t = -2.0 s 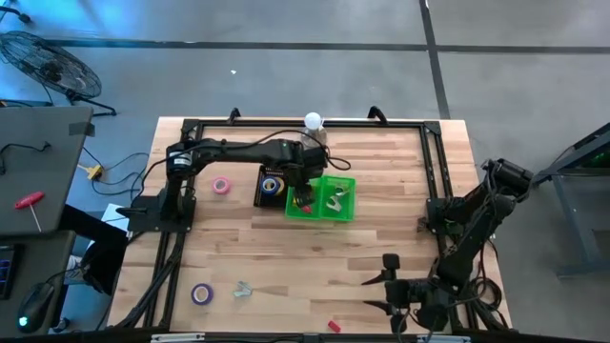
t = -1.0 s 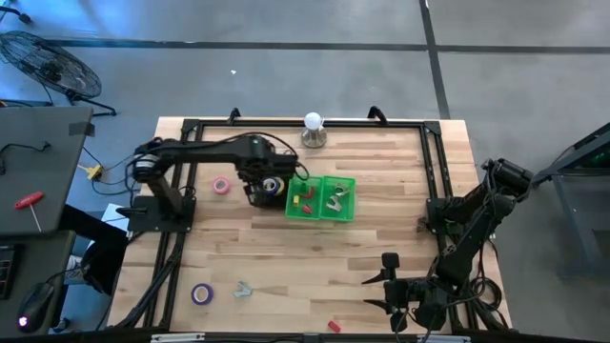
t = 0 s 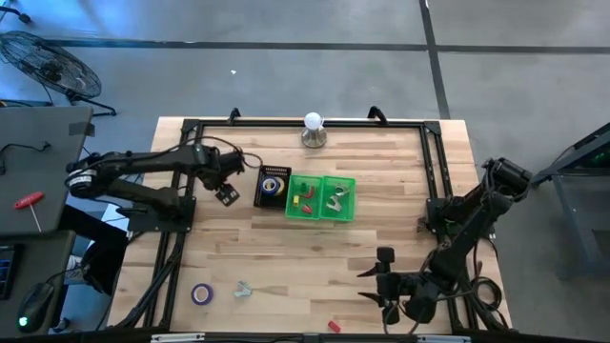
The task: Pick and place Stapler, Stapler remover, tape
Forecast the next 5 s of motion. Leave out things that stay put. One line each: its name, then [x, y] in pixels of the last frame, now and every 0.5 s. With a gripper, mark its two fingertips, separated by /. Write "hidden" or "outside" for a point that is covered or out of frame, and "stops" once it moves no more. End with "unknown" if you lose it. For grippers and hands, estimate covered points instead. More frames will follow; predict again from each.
pink tape roll: hidden [221, 186] [221, 186] hidden hidden hidden hidden hidden hidden hidden [265, 183]
robot's left gripper: [216, 182]/[225, 192] [220, 181]/[229, 189] [225, 189]/[234, 196] [222, 183]/[231, 191] [221, 182]/[230, 190] [220, 180]/[229, 188] [220, 177]/[229, 186] [224, 185]/[231, 192] [238, 191]/[240, 193] [249, 181]/[250, 183] [261, 186]/[262, 189]

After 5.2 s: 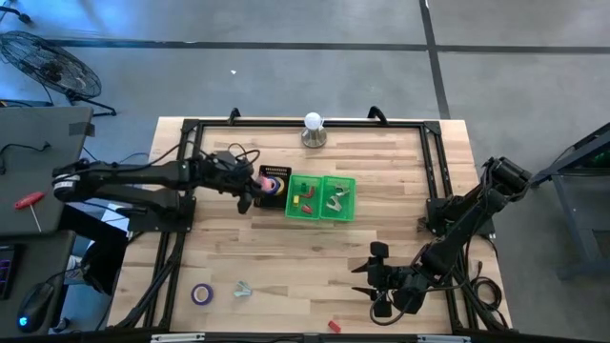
pink tape roll: [265, 183] [268, 183] [270, 184] [273, 187] [276, 193] [279, 200] stops
robot's left gripper: [267, 191]/[268, 194] [274, 192]/[275, 194] [275, 191]/[276, 194] [270, 186]/[272, 189] [272, 186]/[276, 197] [276, 202]/[275, 217] [252, 251]/[246, 267] [246, 266]/[241, 286] [245, 276]/[241, 296] [248, 281]/[244, 301] [247, 286]/[243, 306]
robot's right gripper: [352, 288]/[352, 274] [352, 288]/[352, 273] [352, 288]/[352, 273] [352, 289]/[352, 275] [349, 291]/[349, 277] [350, 292]/[349, 278] [349, 290]/[349, 276] [339, 284]/[337, 270] [336, 285]/[335, 271] [338, 297]/[337, 283] [339, 303]/[337, 288]

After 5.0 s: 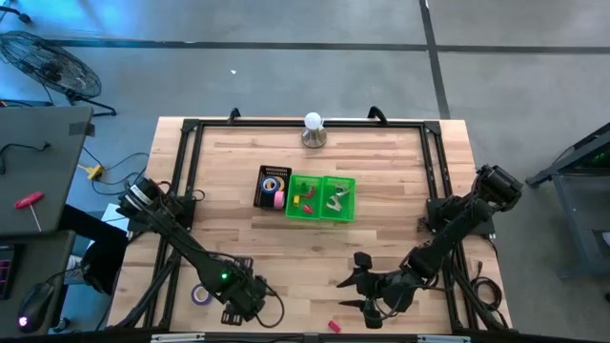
robot's left gripper: [247, 286]/[243, 306] [260, 297]/[257, 317] [263, 300]/[259, 321] [273, 304]/[269, 325] [261, 286]/[260, 306] [253, 273]/[251, 293] [247, 278]/[245, 298] [244, 277]/[244, 289] [262, 258]/[262, 263] [307, 232]/[307, 238] [338, 243]/[336, 250]
robot's right gripper: [339, 303]/[337, 288] [339, 303]/[338, 289] [342, 306]/[340, 291] [342, 306]/[340, 291] [342, 306]/[340, 291] [342, 306]/[340, 291] [344, 308]/[342, 293] [344, 307]/[342, 292] [343, 306]/[342, 291] [346, 312]/[344, 296] [362, 290]/[366, 275]

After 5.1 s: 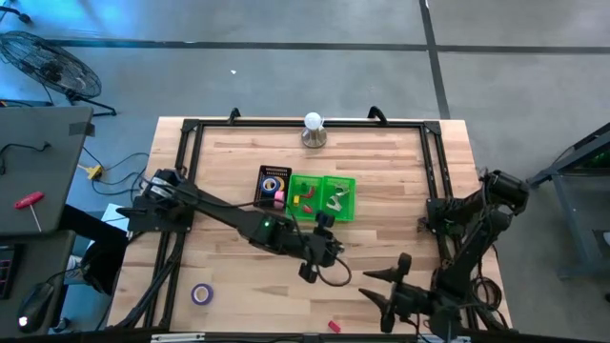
robot's right gripper: [359, 288]/[363, 274] [346, 274]/[350, 260] [337, 265]/[340, 251] [338, 258]/[342, 245] [337, 257]/[341, 244] [337, 252]/[338, 247] [337, 252]/[338, 247] [336, 253]/[337, 247] [336, 258]/[337, 251] [335, 263]/[336, 256] [335, 266]/[336, 259]

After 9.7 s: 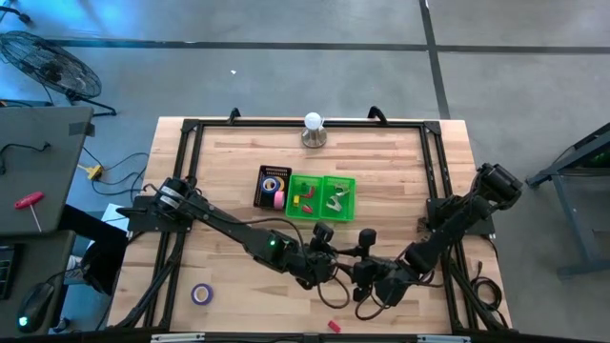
pale blue staple remover: [332, 257] [332, 257] [332, 257] [333, 257] [333, 256] [332, 249] [334, 233] [336, 217] [338, 207] stops
robot's left gripper: [338, 247]/[337, 252] [341, 249]/[340, 254] [341, 254]/[340, 260] [341, 257]/[340, 263] [340, 256]/[338, 262] [344, 240]/[343, 262] [339, 232]/[339, 251] [338, 232]/[338, 251] [335, 229]/[335, 249] [324, 218]/[326, 236] [324, 220]/[326, 238]
robot's right gripper: [333, 260]/[334, 250] [333, 258]/[334, 248] [334, 258]/[335, 248] [335, 258]/[336, 251] [335, 257]/[336, 252] [335, 254]/[336, 249] [347, 229]/[349, 225] [347, 211]/[349, 208] [343, 213]/[351, 199] [368, 220]/[376, 209] [407, 229]/[414, 223]

